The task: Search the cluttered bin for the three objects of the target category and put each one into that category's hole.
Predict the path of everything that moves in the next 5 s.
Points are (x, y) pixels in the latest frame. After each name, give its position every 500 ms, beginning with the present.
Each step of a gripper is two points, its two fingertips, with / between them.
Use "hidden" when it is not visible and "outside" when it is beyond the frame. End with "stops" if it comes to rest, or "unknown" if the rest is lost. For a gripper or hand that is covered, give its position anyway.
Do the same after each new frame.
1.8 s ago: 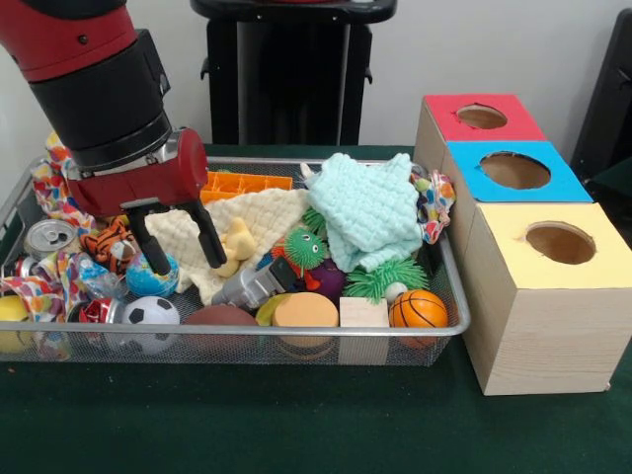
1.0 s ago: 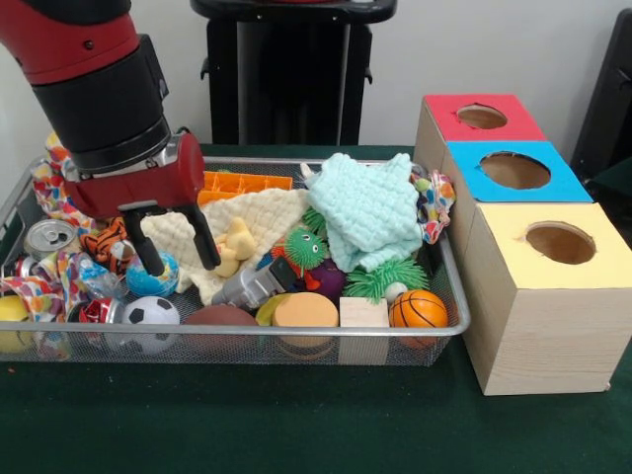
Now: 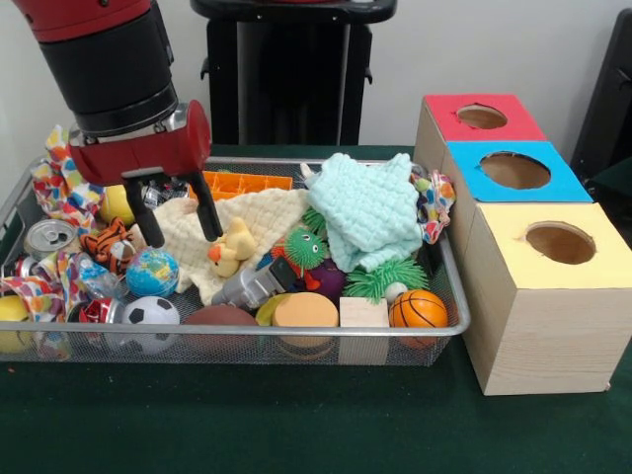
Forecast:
gripper: (203, 242)/(158, 249) (201, 250)/(157, 257) (187, 260)/(145, 266) (148, 271)/(108, 276) (125, 294)/(84, 300) (129, 303)/(90, 311) (122, 303)/(83, 312) (106, 302)/(68, 309) (104, 302)/(66, 310) (101, 303)/(64, 310) (87, 300)/(50, 306)

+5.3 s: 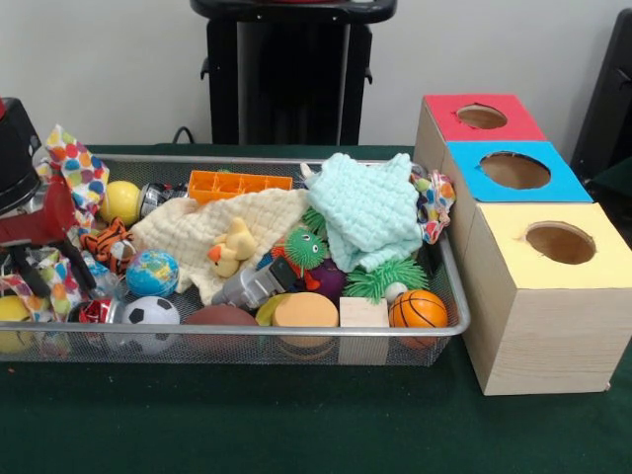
crushed clear plastic bottle: (100, 279) (105, 275) (128, 267) (134, 269) (145, 269) (154, 267) (159, 258) (178, 227) (240, 218) (311, 212) (309, 217)
crumpled polka-dot paper: (44, 288) (52, 286) (71, 274) (76, 274) (83, 274) (90, 271) (93, 262) (109, 238) (177, 254) (244, 239) (247, 237)
blue globe ball: (152, 274) (154, 274) (166, 274) (172, 275) (184, 271) (193, 268) (195, 269) (182, 277) (150, 281) (157, 281) (158, 280)
gripper: (87, 286)/(53, 293) (135, 269)/(102, 278) (155, 269)/(123, 278) (158, 273)/(125, 282) (145, 276)/(141, 277) (145, 276)/(144, 276) (148, 242)/(148, 242) (169, 216)/(169, 216) (257, 220)/(256, 220) (305, 213)/(305, 213) (287, 219)/(286, 219)

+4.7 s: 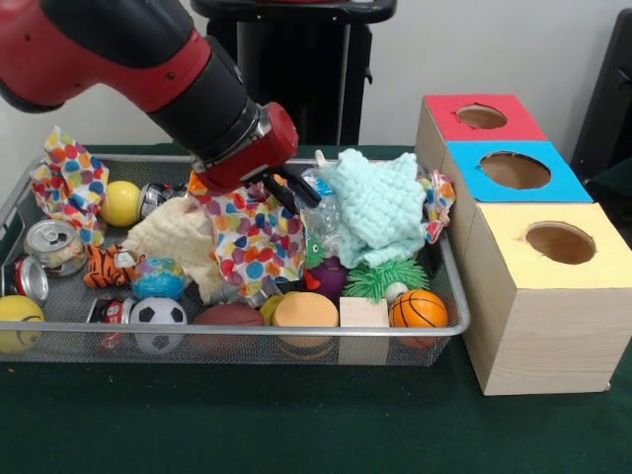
crushed clear plastic bottle: (322, 211) (300, 221) (277, 228) (256, 224) (258, 235) (297, 272) (324, 292) stops
crumpled polka-dot paper: (253, 234) (243, 240) (226, 245) (186, 249) (176, 258) (170, 271) (171, 275) (178, 276) stops
spiky green and orange caterpillar toy: (299, 255) (287, 257) (274, 259) (262, 258) (263, 261) (278, 265) stops
gripper: (305, 213)/(304, 213) (288, 219)/(287, 219) (263, 218)/(263, 218) (241, 223)/(240, 223) (228, 232)/(228, 232) (200, 247)/(161, 251) (162, 233)/(121, 235) (171, 202)/(125, 203) (254, 180)/(202, 183) (347, 196)/(294, 202) (373, 236)/(324, 241)

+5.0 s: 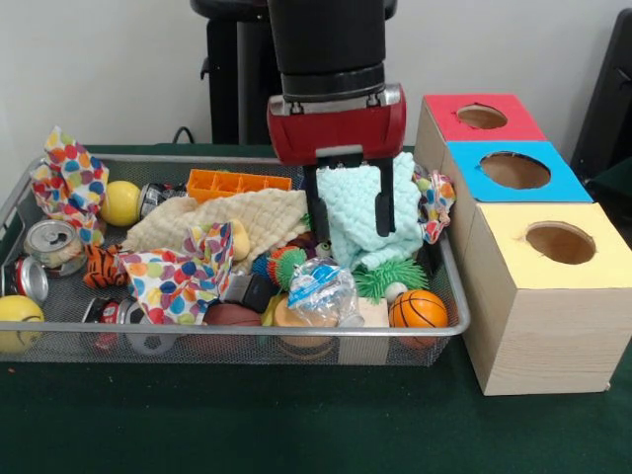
gripper: (373, 236)/(324, 241) (323, 265)/(276, 265) (291, 294)/(245, 290) (298, 297)/(252, 293) (297, 299)/(251, 295) (296, 324)/(253, 321) (309, 325)/(267, 324) (340, 299)/(298, 299) (360, 292)/(319, 293) (355, 302)/(316, 302) (359, 300)/(320, 299)

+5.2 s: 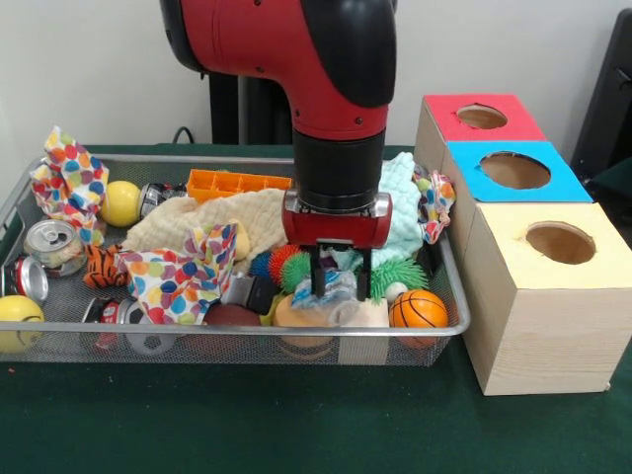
crushed clear plastic bottle: (327, 296) (302, 302) (301, 271) (299, 226) (301, 183) (368, 124) (479, 70) (507, 82) (512, 119) (512, 147) (517, 157)
gripper: (349, 300)/(320, 298) (321, 296)/(309, 295) (320, 263)/(310, 261) (320, 209)/(309, 207) (317, 163)/(314, 162) (390, 85)/(388, 85) (492, 48)/(491, 48) (518, 61)/(517, 61) (527, 105)/(525, 104) (523, 132)/(522, 132) (529, 141)/(528, 141)

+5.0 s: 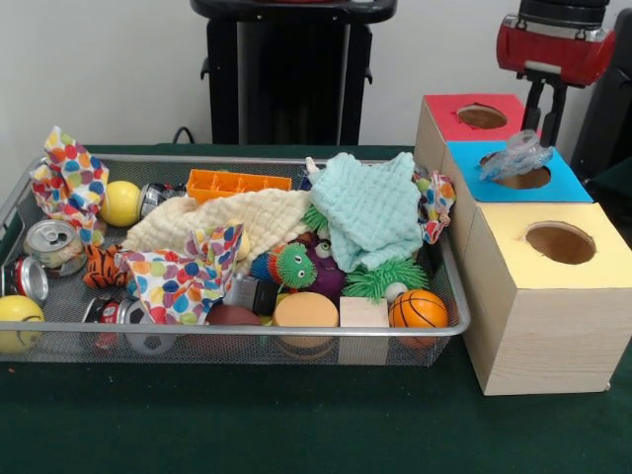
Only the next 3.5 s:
crushed clear plastic bottle: (517, 157) (530, 160) (525, 163) hidden hidden hidden hidden hidden
gripper: (530, 141)/(529, 141) (544, 146)/(542, 146) (537, 152)/(536, 152) (534, 162)/(520, 156) (531, 162)/(499, 149) (510, 134)/(480, 120) (464, 119)/(434, 104) (424, 120)/(394, 104)

